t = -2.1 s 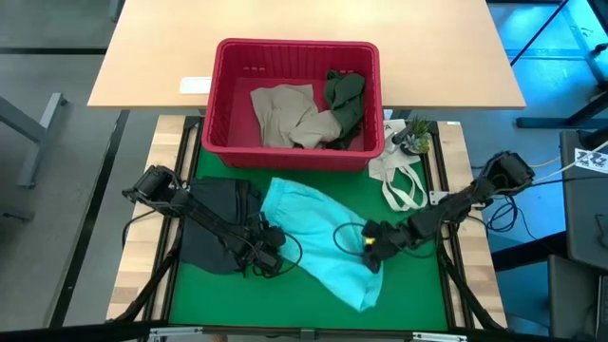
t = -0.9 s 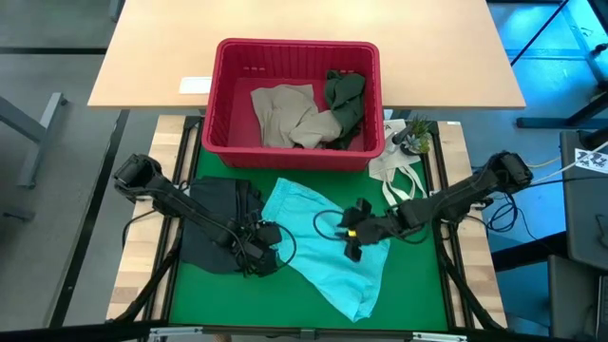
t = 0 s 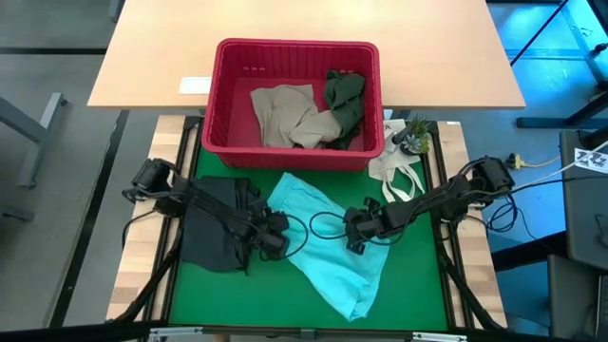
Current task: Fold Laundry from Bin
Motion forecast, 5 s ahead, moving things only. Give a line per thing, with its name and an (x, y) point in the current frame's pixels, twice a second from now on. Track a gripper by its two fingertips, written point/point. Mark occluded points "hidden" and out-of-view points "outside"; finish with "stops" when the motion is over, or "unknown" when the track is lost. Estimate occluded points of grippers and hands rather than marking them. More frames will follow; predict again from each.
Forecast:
turquoise shorts: (329, 243) (325, 250) (322, 251) (320, 251) stops
robot's left gripper: (276, 217)/(280, 230) (285, 206)/(289, 219) (286, 216)/(290, 230) (302, 257)/(300, 273) (299, 278)/(295, 295) stops
robot's right gripper: (352, 232)/(355, 225) (349, 249)/(352, 243) (351, 242)/(353, 235) (356, 259)/(355, 251) (362, 277)/(360, 269) (364, 284)/(360, 267) (373, 292)/(365, 273) (378, 283)/(369, 265) (377, 281)/(370, 266) (371, 276)/(371, 275) (361, 273)/(361, 272)

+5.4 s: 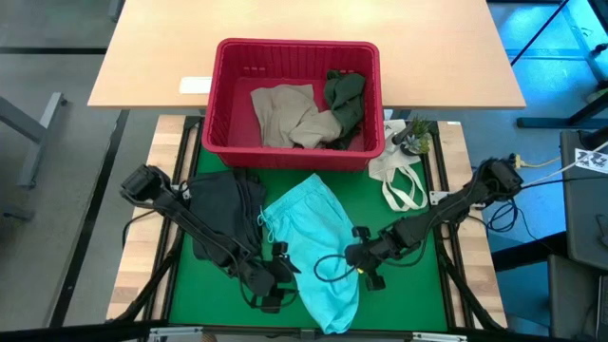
turquoise shorts: (314, 250) (311, 242) (309, 233) (307, 224) stops
robot's left gripper: (301, 274)/(299, 291) (301, 271)/(298, 289) (300, 271)/(298, 289) (298, 266)/(295, 285) (298, 264)/(295, 283) (298, 264)/(295, 283) (305, 263)/(302, 281) (313, 261)/(311, 279) stops
robot's right gripper: (352, 265)/(352, 265) (330, 245)/(330, 244) (317, 219)/(317, 219) (312, 193)/(312, 192) (306, 182)/(306, 182) (304, 183)/(306, 179) (302, 187)/(308, 172) (301, 186)/(306, 170) (313, 192)/(318, 177) (329, 192)/(334, 177) (351, 229)/(353, 213)

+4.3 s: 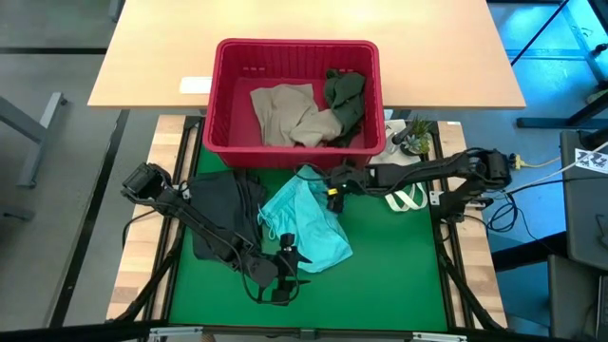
robot's left gripper: (312, 264)/(310, 281) (314, 263)/(312, 281) (309, 259)/(307, 277) (307, 260)/(305, 278) (306, 261)/(304, 279) (294, 257)/(292, 276) (287, 251)/(286, 270) (285, 233)/(288, 251) (288, 224)/(293, 239) (283, 221)/(290, 235) (283, 223)/(289, 235)
robot's right gripper: (324, 189)/(329, 174) (341, 213)/(345, 198) (355, 248)/(355, 231) (348, 254)/(347, 237) (340, 251)/(340, 246) (314, 247)/(315, 246) (290, 227)/(290, 226) (288, 224)/(288, 224) (287, 224)/(287, 223) (286, 228)/(286, 227) (285, 230)/(285, 229)

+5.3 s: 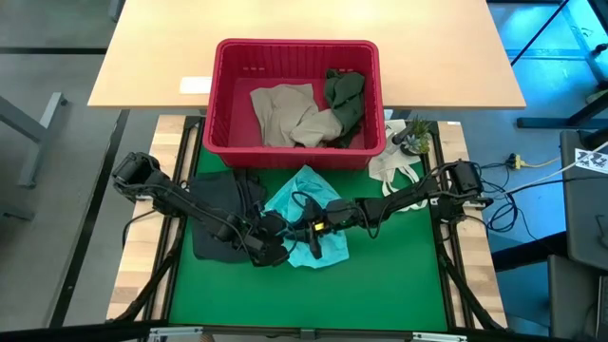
robot's left gripper: (285, 226)/(288, 233) (283, 227)/(283, 227) (266, 214)/(266, 214) (266, 213)/(266, 213) (265, 214)/(265, 214) (265, 214)/(265, 214) (265, 214)/(265, 214) (266, 215)/(266, 215) (265, 214)/(265, 214) (264, 214)/(266, 216) (262, 202)/(269, 211)
robot's right gripper: (285, 235)/(285, 228) (307, 237)/(306, 227) (339, 259)/(337, 249) (335, 262)/(333, 252) (333, 259)/(330, 250) (335, 252)/(331, 244) (334, 253)/(330, 245) (325, 248)/(324, 246) (304, 224)/(304, 223) (291, 206)/(291, 206) (290, 208)/(290, 207)

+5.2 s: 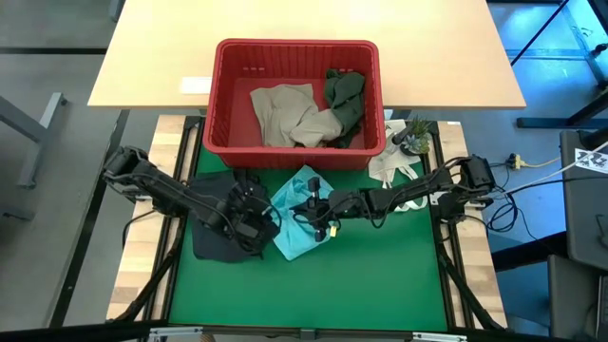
robot's left gripper: (266, 201)/(273, 209) (284, 213)/(289, 222) (287, 211)/(293, 219) (290, 215)/(290, 215) (278, 220)/(279, 220) (260, 214)/(260, 214) stops
robot's right gripper: (290, 207)/(290, 207) (289, 207)/(289, 206) (286, 211)/(286, 210) (285, 210)/(285, 209) (292, 193)/(293, 180) (310, 208)/(307, 195) (305, 204)/(302, 192) (303, 204)/(301, 199) (280, 183)/(279, 183) (294, 186)/(294, 185) (308, 197)/(305, 187)

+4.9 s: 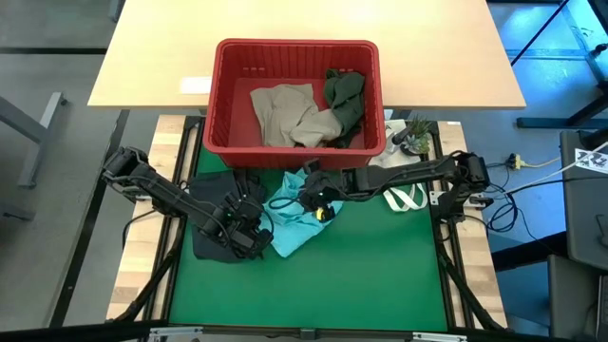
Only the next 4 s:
robot's right gripper: (303, 191)/(302, 185) (312, 207)/(306, 192) (305, 203)/(301, 195) (290, 191)/(290, 191) (276, 184)/(276, 183) (277, 180)/(275, 174) (276, 182)/(272, 169) (295, 191)/(291, 177) (308, 213)/(304, 200)

